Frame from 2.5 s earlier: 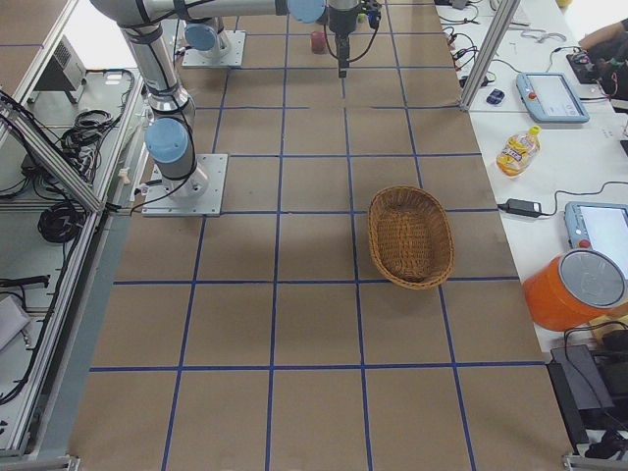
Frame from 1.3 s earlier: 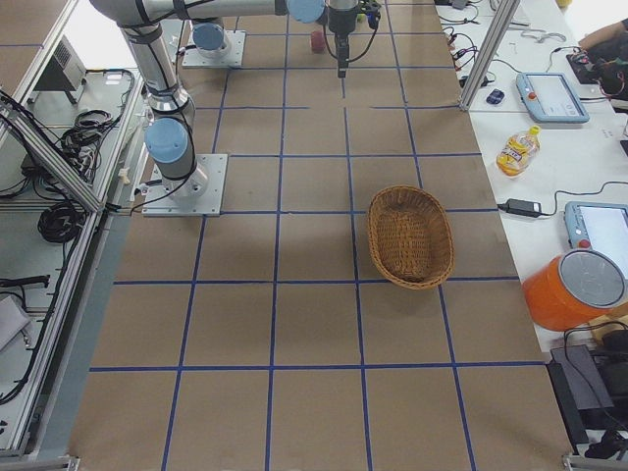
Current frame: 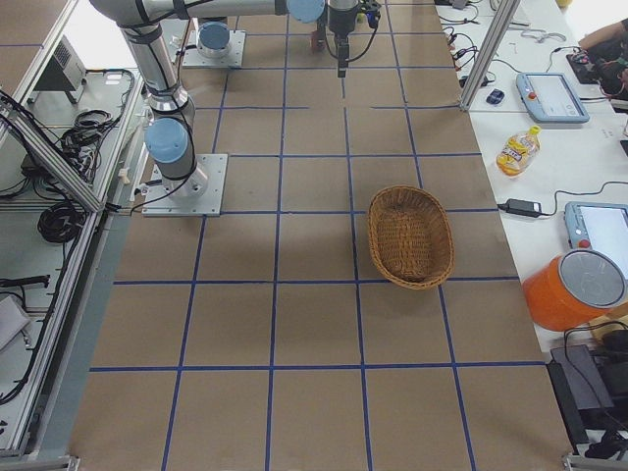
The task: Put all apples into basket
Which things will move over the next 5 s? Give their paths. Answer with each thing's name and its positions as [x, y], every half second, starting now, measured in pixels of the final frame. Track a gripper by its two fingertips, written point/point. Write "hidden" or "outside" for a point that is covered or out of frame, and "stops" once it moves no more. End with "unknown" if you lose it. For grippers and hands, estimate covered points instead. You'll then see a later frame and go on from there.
red-yellow apple: [318, 42] [326, 55] [333, 69] [339, 82] [339, 94] [339, 100] stops
robot's left gripper: [321, 37]/[321, 48] [332, 37]/[333, 46] [343, 58]/[343, 67] [343, 81]/[345, 90] [340, 93]/[342, 102] [340, 89]/[342, 99] [341, 55]/[341, 68] [336, 11]/[334, 26] outside/[323, 6] [320, 2]/[318, 11] [321, 10]/[319, 18]
robot's right gripper: [340, 60]/[342, 78] [340, 60]/[342, 77] [340, 60]/[342, 78] [340, 60]/[342, 78] [340, 61]/[342, 78] [339, 61]/[341, 79] [340, 64]/[342, 81] [348, 71]/[350, 86] [343, 82]/[347, 96] [339, 94]/[342, 108] [337, 98]/[341, 112]

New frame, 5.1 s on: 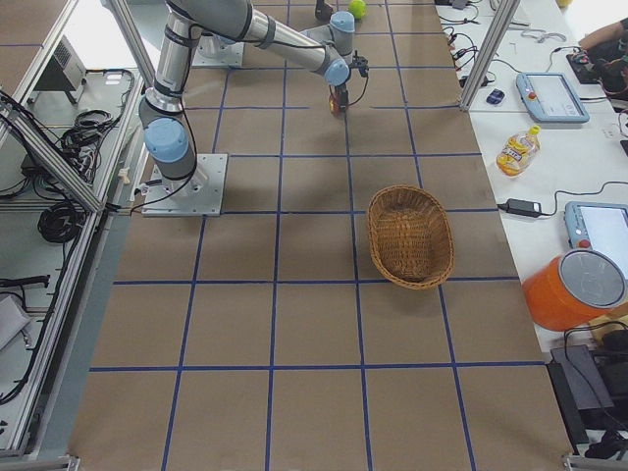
red-yellow apple: [338, 102] [363, 135] [388, 167] [401, 203] [411, 240] [407, 249] [399, 250] [397, 249] [400, 246] [407, 244] [416, 244]
dark red apple: [324, 12] [331, 21] [339, 31] [338, 60] [335, 95] [334, 106] [334, 111] stops
robot's left gripper: [321, 10]/[319, 18] [325, 2]/[323, 10] [334, 21]/[334, 29] [333, 66]/[335, 75] [329, 101]/[332, 110] [333, 100]/[335, 112] [352, 54]/[354, 66] [355, 10]/[351, 22] outside/[352, 8] outside/[351, 5] [362, 2]/[354, 12]
robot's right gripper: [338, 98]/[341, 112] [360, 97]/[362, 110] [391, 154]/[391, 171] [414, 201]/[419, 225] [413, 236]/[421, 259] [418, 247]/[427, 270] [414, 237]/[425, 266] [413, 183]/[426, 209] [402, 121]/[414, 143] [377, 83]/[382, 102] [354, 81]/[357, 98]

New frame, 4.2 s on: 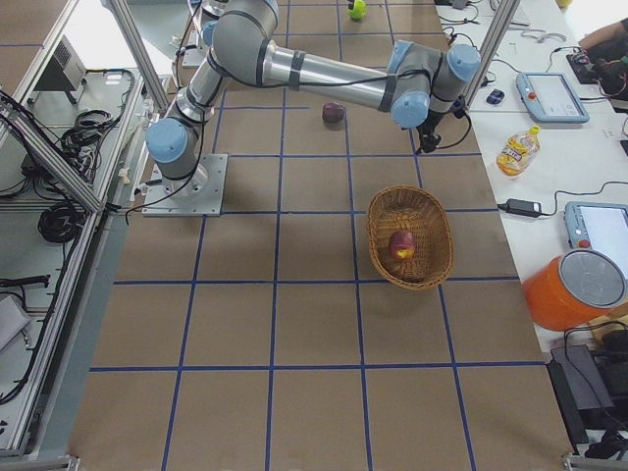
red-yellow apple: [401, 244] [411, 244] [421, 244] stops
dark red apple: [334, 113] [334, 113] [334, 113] [335, 113] [341, 113] [346, 113] [360, 125] [386, 158] [399, 182] [405, 201] [410, 217]
green apple: [357, 10] [357, 10] [357, 10] [357, 10] hidden hidden hidden [342, 75] hidden hidden hidden
robot's left gripper: outside/[352, 6] outside/[352, 8] [363, 4]/[355, 15] [361, 3]/[356, 11] outside/[353, 8] [352, 10]/[349, 19] [348, 36]/[348, 46] [341, 73]/[347, 84] [333, 104]/[339, 115] [340, 94]/[348, 106] [355, 43]/[360, 53]
robot's right gripper: [392, 98]/[402, 118] [365, 81]/[368, 99] [348, 85]/[351, 101] [340, 99]/[343, 114] [332, 108]/[335, 123] [333, 108]/[336, 121] [361, 115]/[367, 130] [389, 154]/[400, 170] [399, 200]/[413, 217] [397, 211]/[413, 233] [393, 163]/[407, 184]

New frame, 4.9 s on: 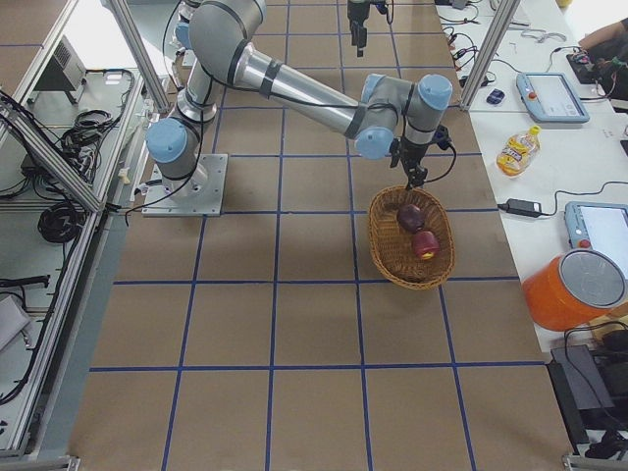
green apple: hidden hidden [337, 116] [337, 116] [339, 116] [344, 117] [360, 131] [399, 170] [405, 216] [403, 231] [400, 239]
robot's left gripper: [355, 50]/[361, 61] outside/[351, 9] outside outside outside outside outside outside outside outside outside
robot's right gripper: [395, 173]/[409, 194] [376, 109]/[383, 127] [354, 94]/[356, 110] [342, 100]/[347, 115] [336, 112]/[342, 125] [338, 116]/[345, 128] [371, 123]/[378, 138] [397, 162]/[408, 179] [404, 210]/[415, 231] [404, 214]/[416, 238] [403, 190]/[416, 215]

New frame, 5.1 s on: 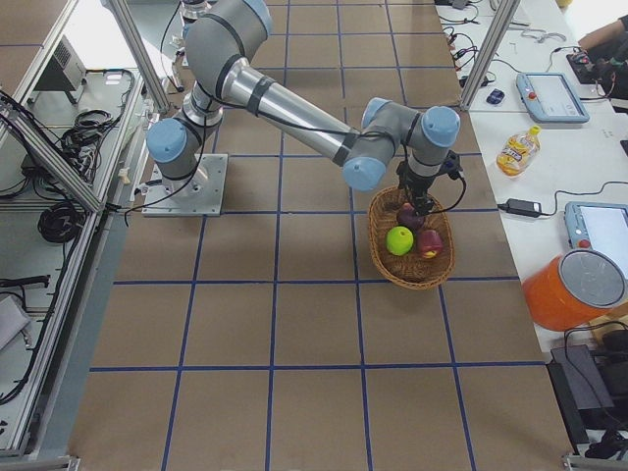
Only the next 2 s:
robot's right gripper: [403, 183]/[417, 208] [392, 120]/[402, 144] [373, 59]/[376, 79] [342, 49]/[344, 67] [336, 58]/[339, 75]

